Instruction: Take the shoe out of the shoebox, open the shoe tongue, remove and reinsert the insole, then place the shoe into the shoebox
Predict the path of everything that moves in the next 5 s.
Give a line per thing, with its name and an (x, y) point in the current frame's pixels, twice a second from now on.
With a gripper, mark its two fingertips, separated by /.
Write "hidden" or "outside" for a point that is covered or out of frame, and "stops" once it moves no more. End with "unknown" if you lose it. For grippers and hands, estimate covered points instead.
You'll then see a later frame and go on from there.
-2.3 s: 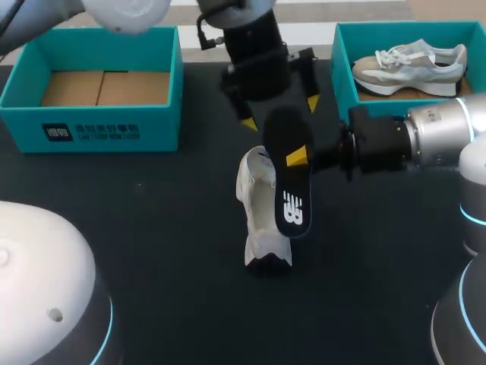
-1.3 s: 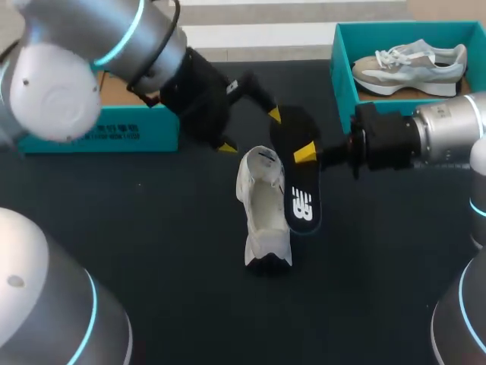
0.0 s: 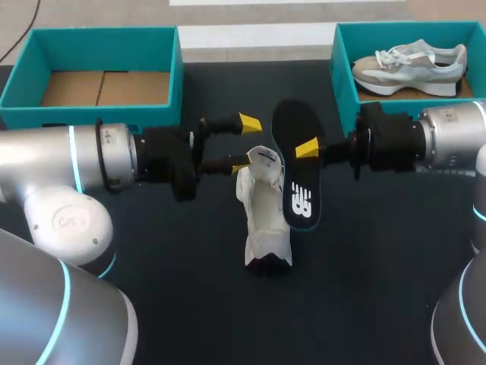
black insole with white logo: (298, 163) (292, 166) (290, 166) (292, 163) (289, 167) (273, 182) (258, 188) (254, 190) (254, 190) (251, 189) (232, 179)
robot's left gripper: (259, 130)/(250, 162) (275, 134)/(275, 159) (290, 140)/(290, 151) (294, 144)/(294, 146) (292, 147)/(291, 149) (278, 163)/(278, 165) (262, 168)/(262, 171) (259, 169)/(259, 172) (259, 169)/(259, 172) (257, 171)/(257, 174) (242, 176)/(242, 179)
robot's right gripper: (296, 158)/(296, 159) (288, 161)/(288, 162) (286, 161)/(286, 162) (288, 160)/(288, 161) (294, 155)/(296, 172) (321, 156)/(327, 185) (341, 158)/(345, 186) (341, 155)/(345, 182) (326, 156)/(334, 163) (329, 162)/(333, 149) (325, 173)/(325, 140)

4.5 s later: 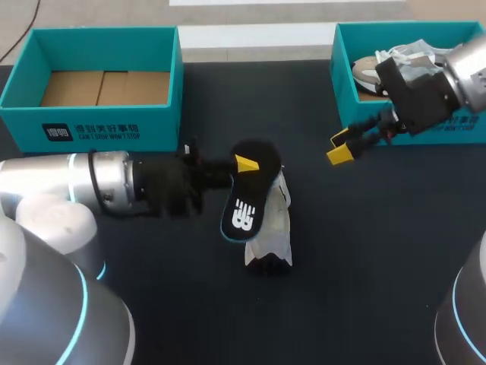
black insole with white logo: (251, 189) (232, 179) (230, 175) (239, 190) (251, 203) (257, 206) (257, 207) (257, 207) (262, 211) (266, 214) (268, 216)
robot's left gripper: (257, 171)/(257, 174) (242, 176)/(242, 179) (240, 175)/(240, 179) (252, 197)/(252, 200) (262, 206)/(262, 209) (267, 211)/(267, 214) (267, 211)/(267, 214) (267, 211)/(267, 214) (266, 211)/(266, 214) (274, 216)/(274, 219) (271, 217)/(271, 220)
robot's right gripper: (329, 162)/(333, 149) (325, 173)/(325, 140) (328, 186)/(324, 145) (326, 204)/(318, 164) (317, 214)/(306, 175) (304, 215)/(296, 177) (299, 215)/(293, 177) (300, 225)/(297, 186) stops

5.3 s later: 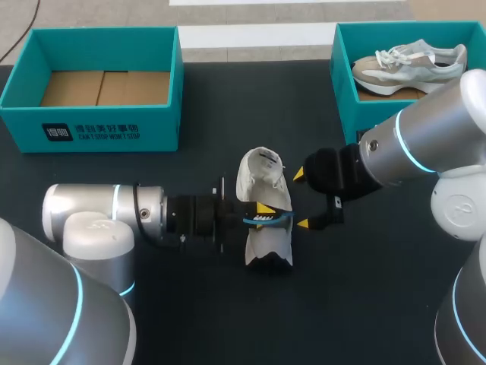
black insole with white logo: (269, 216) (269, 216) (268, 217) (267, 217) (270, 212) (270, 210) (269, 210) (267, 208) stops
robot's left gripper: (273, 217)/(273, 220) (272, 216)/(272, 219) (272, 209)/(272, 218) (269, 217)/(270, 220) (271, 219)/(271, 222) (272, 206)/(271, 220) (268, 210)/(268, 226) (265, 226)/(265, 228) (266, 219)/(266, 221) (268, 216)/(268, 222) (266, 222)/(266, 224)

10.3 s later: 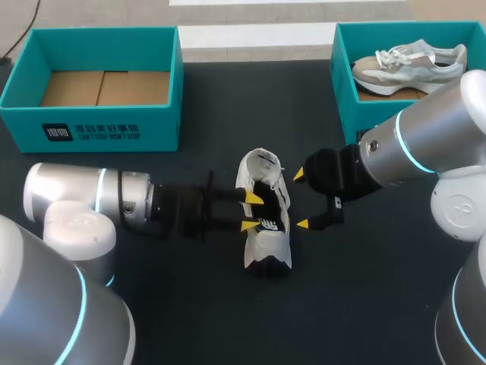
robot's left gripper: (262, 207)/(259, 223) (257, 193)/(250, 222) (252, 168)/(230, 208) (253, 168)/(228, 205) (256, 157)/(223, 186) (265, 157)/(227, 181) (261, 162)/(223, 183) (254, 158)/(220, 170) (244, 178)/(242, 178) (246, 200)/(245, 200) (247, 206)/(247, 206)
robot's right gripper: (301, 225)/(298, 186) (301, 225)/(298, 186) (301, 225)/(298, 186) (307, 222)/(303, 184) (343, 205)/(335, 168) (370, 186)/(362, 147) (378, 187)/(370, 147) stops

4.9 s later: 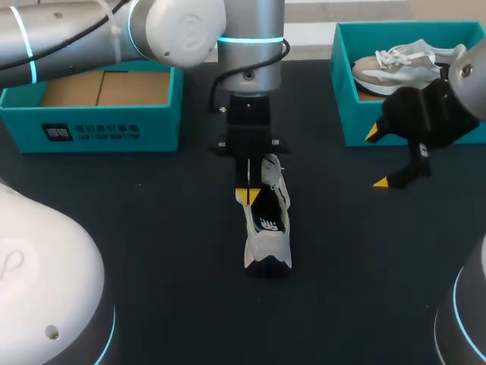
robot's left gripper: (248, 206)/(247, 206) (257, 212)/(257, 212) (263, 223)/(262, 223) (266, 234)/(265, 234) (260, 233)/(260, 233) (267, 246)/(267, 246) (270, 246)/(270, 246) (273, 245)/(273, 245) (271, 243)/(270, 243) (271, 222)/(271, 223) (271, 209)/(255, 211)

